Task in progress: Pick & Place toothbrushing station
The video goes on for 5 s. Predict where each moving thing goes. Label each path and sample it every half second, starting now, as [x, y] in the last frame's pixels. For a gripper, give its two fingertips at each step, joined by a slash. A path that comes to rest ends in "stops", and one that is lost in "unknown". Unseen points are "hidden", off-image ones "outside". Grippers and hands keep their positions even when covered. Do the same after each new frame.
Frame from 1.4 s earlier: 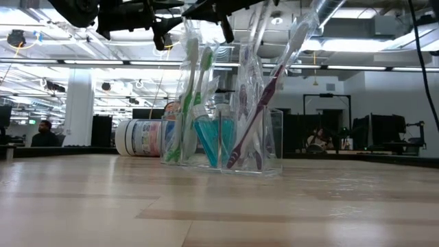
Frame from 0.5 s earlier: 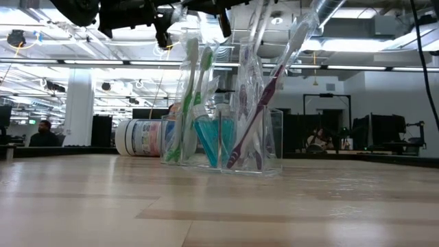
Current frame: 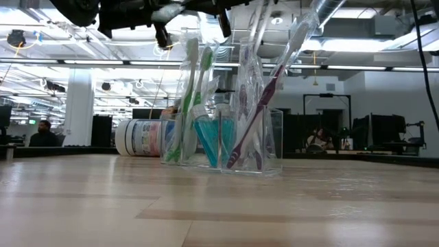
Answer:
green toothbrush in clear wrapper: [180, 10] [183, 15] [185, 20] [187, 25] [182, 51] [183, 78] [182, 97] stops
robot's left gripper: [187, 7]/[187, 6] [187, 7]/[187, 7] outside outside outside [197, 26]/[197, 26] [201, 43]/[201, 43] [187, 66]/[187, 66] [184, 68]/[182, 63] [176, 23]/[173, 8] outside
robot's right gripper: [182, 6]/[183, 6] [184, 6]/[190, 26] [208, 51]/[217, 65] [230, 73]/[239, 83] [243, 68]/[251, 76] [246, 68]/[251, 76] [245, 67]/[250, 75] [241, 64]/[246, 72] [236, 58]/[241, 68] outside/[242, 3] outside

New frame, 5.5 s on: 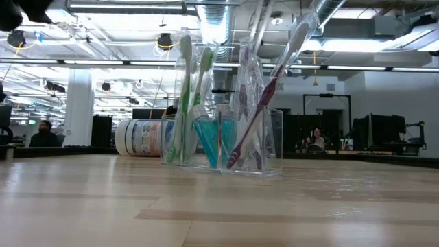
robot's left gripper: outside outside outside outside outside [117, 41]/[111, 31] [122, 49]/[116, 39] [137, 75]/[137, 67] [147, 65]/[147, 56] [147, 52]/[144, 42] [147, 52]/[144, 42]
robot's right gripper: outside outside outside outside outside/[379, 0] [349, 36]/[344, 51] [340, 63]/[335, 75] [346, 44]/[336, 61] [350, 36]/[339, 54] [364, 33]/[347, 53] [367, 39]/[351, 62]

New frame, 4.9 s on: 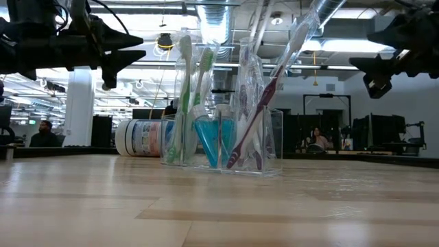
robot's left gripper: [147, 52]/[144, 42] [145, 47]/[142, 36] [139, 32]/[136, 21] outside outside outside [111, 18]/[102, 8] [111, 53]/[102, 45] [111, 49]/[102, 41] stops
robot's right gripper: [367, 42]/[350, 63] [345, 46]/[339, 69] [343, 49]/[337, 70] stops

